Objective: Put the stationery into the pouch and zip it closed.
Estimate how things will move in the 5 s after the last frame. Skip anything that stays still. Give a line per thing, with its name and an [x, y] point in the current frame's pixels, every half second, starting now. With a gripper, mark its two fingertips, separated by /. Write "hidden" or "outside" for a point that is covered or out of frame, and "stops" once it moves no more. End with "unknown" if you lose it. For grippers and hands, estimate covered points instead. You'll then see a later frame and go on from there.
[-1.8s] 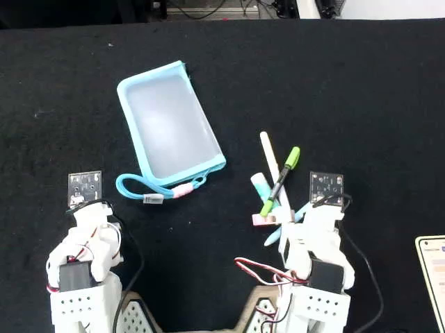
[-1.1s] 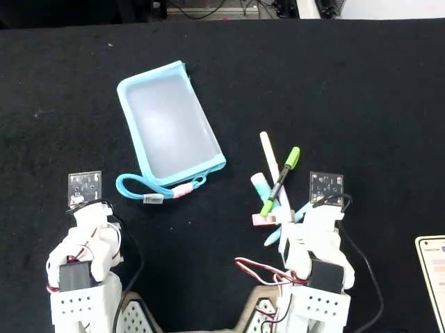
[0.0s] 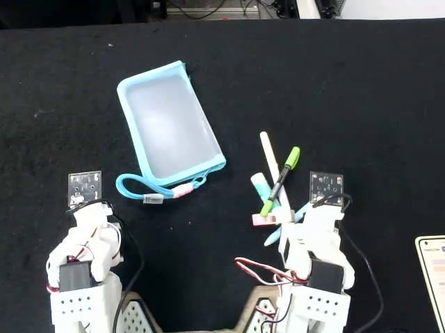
left gripper: [95, 214]/[102, 215] [95, 214]/[102, 215] [80, 210]/[87, 210] [67, 191]/[75, 190] [73, 178]/[82, 178] [77, 177]/[86, 176] [63, 178]/[72, 177] [50, 179]/[58, 177] [50, 180]/[58, 178] [62, 178]/[70, 177] [65, 178]/[73, 176]
right gripper: [292, 214]/[299, 214] [299, 193]/[306, 193] [329, 182]/[337, 182] [336, 168]/[344, 168] [285, 160]/[301, 151] [230, 165]/[254, 149] [203, 179]/[225, 163] [176, 192]/[195, 178] [208, 193]/[218, 186] [239, 190]/[256, 181] [223, 192]/[241, 178]

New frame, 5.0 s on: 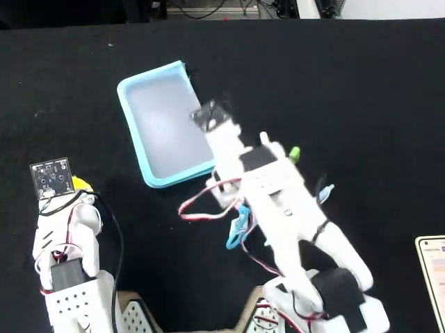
blue mesh zipper pouch: [171, 125] [171, 125] [175, 130] [178, 135] [182, 139] [186, 140] [190, 142] [193, 146] [196, 145] [193, 125] [182, 145]
right gripper: [223, 192]/[241, 178] [224, 200]/[240, 187] [225, 203]/[238, 193] [227, 205]/[236, 199] [229, 207]/[236, 203] [236, 207]/[243, 202] [239, 209]/[246, 204] [231, 218]/[238, 214] [231, 207]/[238, 203] [227, 155]/[235, 152] [211, 200]/[218, 196]

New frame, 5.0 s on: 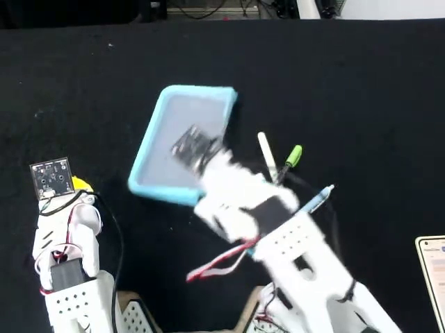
blue mesh zipper pouch: [182, 145] [183, 153] [184, 153] [184, 153] [184, 153] [184, 153] [184, 153] [184, 135] [183, 122] [176, 123] [165, 125]
left gripper: [65, 178]/[73, 176] [65, 178]/[73, 176] [65, 178]/[73, 176] [66, 179]/[74, 178] [66, 180]/[74, 178] [66, 180]/[74, 178] [66, 180]/[74, 178] [66, 180]/[74, 178] [64, 156]/[71, 155] [75, 140]/[81, 139] [96, 139]/[103, 139]
right gripper: [211, 200]/[218, 196] [214, 226]/[222, 221] [223, 233]/[231, 223] [228, 236]/[238, 218] [229, 236]/[239, 218] [229, 233]/[237, 219] [228, 227]/[234, 219] [218, 185]/[225, 180] [211, 141]/[220, 132] [203, 129]/[213, 118] [191, 134]/[201, 120]

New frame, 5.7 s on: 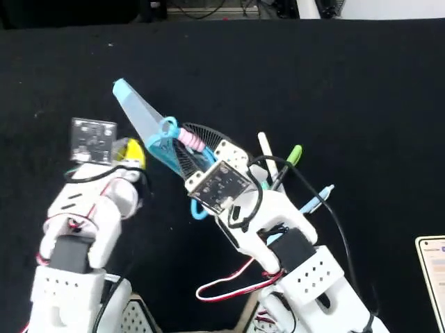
blue mesh zipper pouch: [149, 128] [147, 130] [146, 132] [146, 134] [145, 135] [144, 137] [150, 138] [182, 139] [183, 140] [182, 140] [178, 139]
left gripper: [125, 138]/[132, 139] [127, 148]/[135, 144] [134, 159]/[143, 150] [152, 168]/[162, 160] [155, 169]/[164, 164] [159, 169]/[166, 167] [151, 165]/[158, 162] [147, 147]/[153, 143] [136, 141]/[143, 138] [131, 140]/[138, 137] [130, 141]/[136, 138]
right gripper: [173, 140]/[184, 124] [175, 144]/[184, 130] [176, 148]/[185, 134] [176, 148]/[185, 135] [178, 152]/[187, 138] [179, 155]/[188, 142] [198, 155]/[207, 144] [244, 126]/[255, 112] [259, 123]/[272, 109] [263, 124]/[276, 111] [259, 129]/[273, 117]

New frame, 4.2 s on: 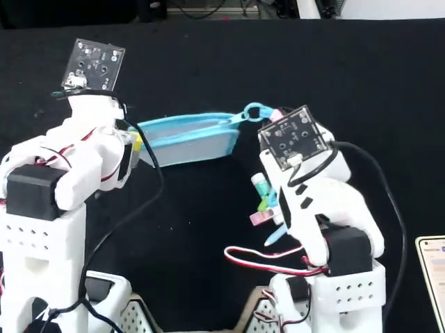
blue mesh zipper pouch: [184, 140] [180, 140] [177, 139] [174, 132] [163, 120] [152, 126] [153, 143] stops
pink eraser: [268, 213] [268, 213] [268, 213] [268, 213] [268, 213] [268, 213] [268, 213] [268, 213] [269, 222] [270, 230] [270, 230]
left gripper: [132, 139]/[139, 136] [131, 140]/[137, 137] [129, 141]/[136, 139] [127, 136]/[133, 133] [117, 125]/[124, 122] [108, 134]/[115, 131] [113, 156]/[120, 154] [116, 164]/[123, 162] [118, 167]/[125, 164] stops
right gripper: [266, 121]/[278, 108] [262, 126]/[275, 114] [258, 130]/[272, 119] [259, 137]/[277, 123] [264, 143]/[291, 125] [263, 149]/[292, 132] [258, 164]/[285, 149] [259, 191]/[283, 180] [261, 203]/[284, 192] [265, 206]/[286, 196] [270, 205]/[289, 197]

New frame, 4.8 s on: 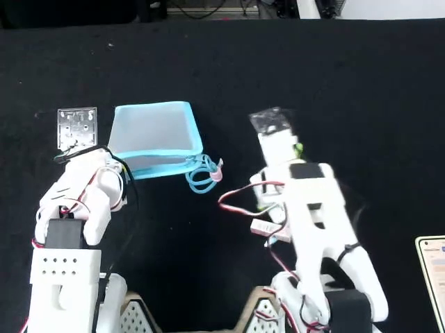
pink eraser: [270, 230] [270, 231] [270, 231] [269, 232] [269, 232] [267, 232] hidden [339, 190] hidden hidden hidden
green and black marker: [281, 178] [282, 183] [284, 189] stops
right gripper: [270, 200]/[291, 193] [270, 211]/[288, 201] [270, 222]/[286, 209] [271, 231]/[285, 215] [269, 238]/[278, 220] [268, 241]/[274, 226] [270, 230]/[277, 218] [318, 202]/[329, 201] [340, 193]/[351, 196] [346, 192]/[358, 196] [352, 191]/[363, 196]

